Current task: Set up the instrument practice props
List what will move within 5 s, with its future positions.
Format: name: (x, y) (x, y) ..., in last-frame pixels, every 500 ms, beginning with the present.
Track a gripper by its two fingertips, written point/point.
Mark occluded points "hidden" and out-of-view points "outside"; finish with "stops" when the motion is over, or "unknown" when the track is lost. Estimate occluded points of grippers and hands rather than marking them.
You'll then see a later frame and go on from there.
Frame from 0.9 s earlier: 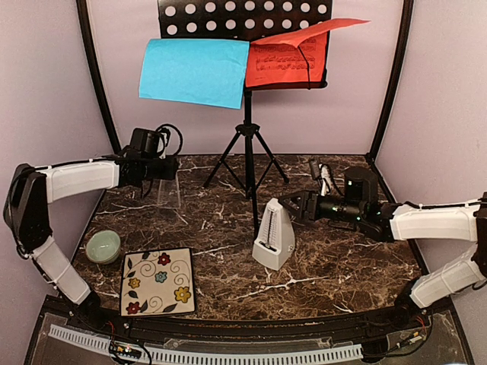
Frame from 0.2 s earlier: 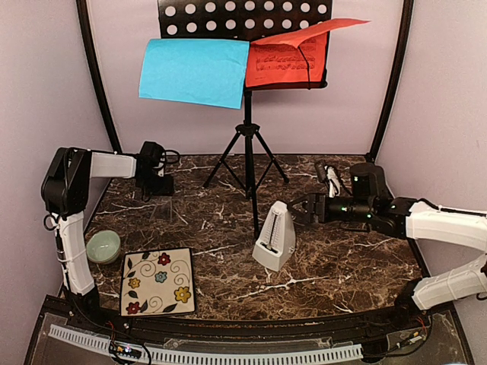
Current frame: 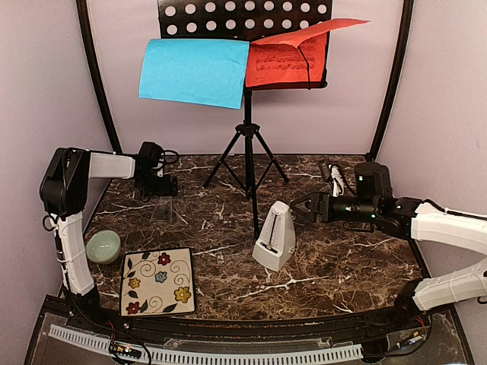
robot's left gripper: (154, 193)/(177, 193) (177, 195)/(195, 200) (215, 221)/(227, 231) (242, 238)/(251, 247) (249, 235)/(258, 244) (249, 235)/(257, 244) (248, 237)/(256, 245) (247, 236)/(256, 245) (247, 236)/(256, 244) (245, 235)/(254, 244) (215, 216)/(225, 223)
robot's right gripper: (291, 205)/(306, 204) (302, 241)/(315, 241) (289, 240)/(298, 241) (280, 224)/(292, 224) (286, 223)/(305, 220) (275, 219)/(290, 214) (281, 218)/(290, 215) (278, 221)/(294, 216) (293, 214)/(310, 211) (321, 208)/(337, 209) (332, 194)/(350, 195)

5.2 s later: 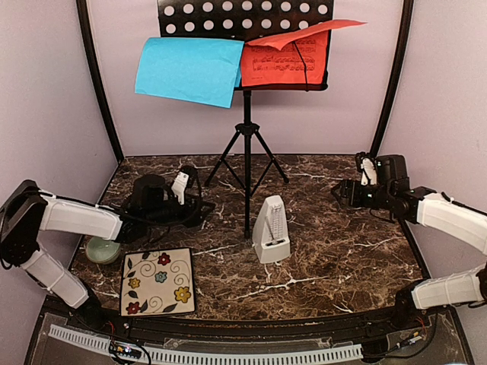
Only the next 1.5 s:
robot's left gripper: (202, 200)/(214, 206) (178, 172)/(192, 177) (164, 180)/(189, 182) (160, 200)/(185, 195)
robot's right gripper: (333, 190)/(352, 192) (334, 165)/(353, 167) (331, 178)/(349, 178) (330, 196)/(348, 197)

